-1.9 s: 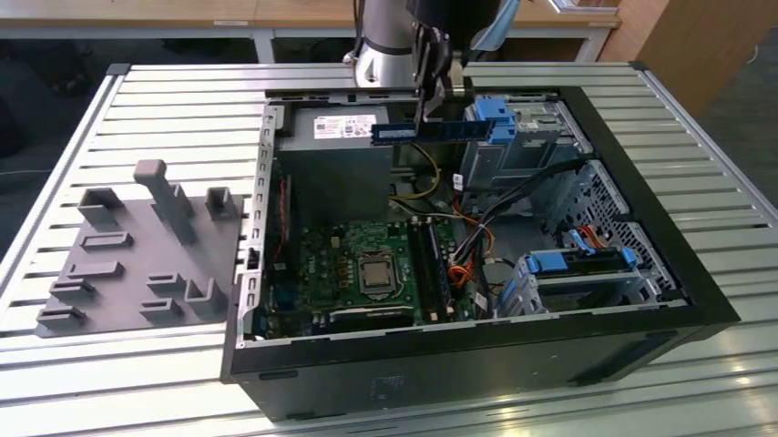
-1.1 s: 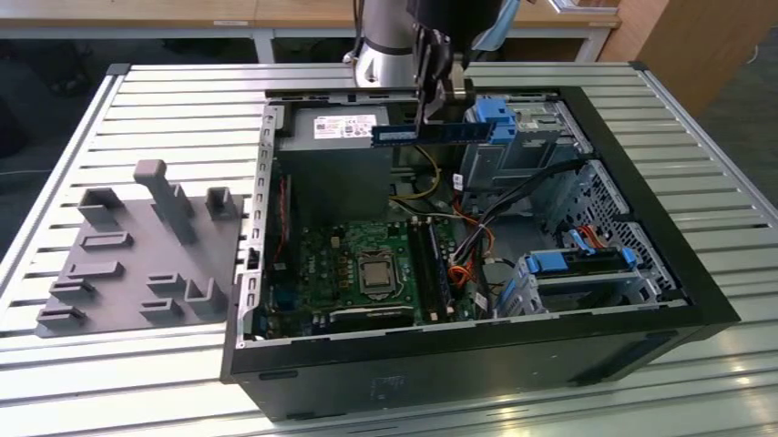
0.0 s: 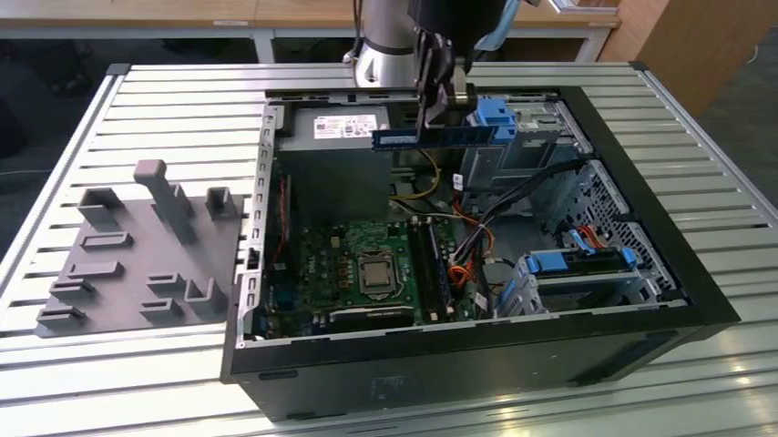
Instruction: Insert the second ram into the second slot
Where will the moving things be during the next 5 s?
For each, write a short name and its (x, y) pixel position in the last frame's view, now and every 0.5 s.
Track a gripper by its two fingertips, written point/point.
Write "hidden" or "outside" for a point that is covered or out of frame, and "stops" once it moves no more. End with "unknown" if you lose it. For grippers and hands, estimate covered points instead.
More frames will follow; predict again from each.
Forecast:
blue RAM stick: (434, 138) (434, 141) (435, 144) (435, 146) (436, 150) (437, 154) (438, 157) stops
gripper: (428, 138)/(428, 140) (428, 140)/(429, 142) (429, 142)/(430, 145) (430, 145)/(430, 148) (431, 149)/(432, 152) (432, 153)/(433, 156) (433, 158)/(434, 160) stops

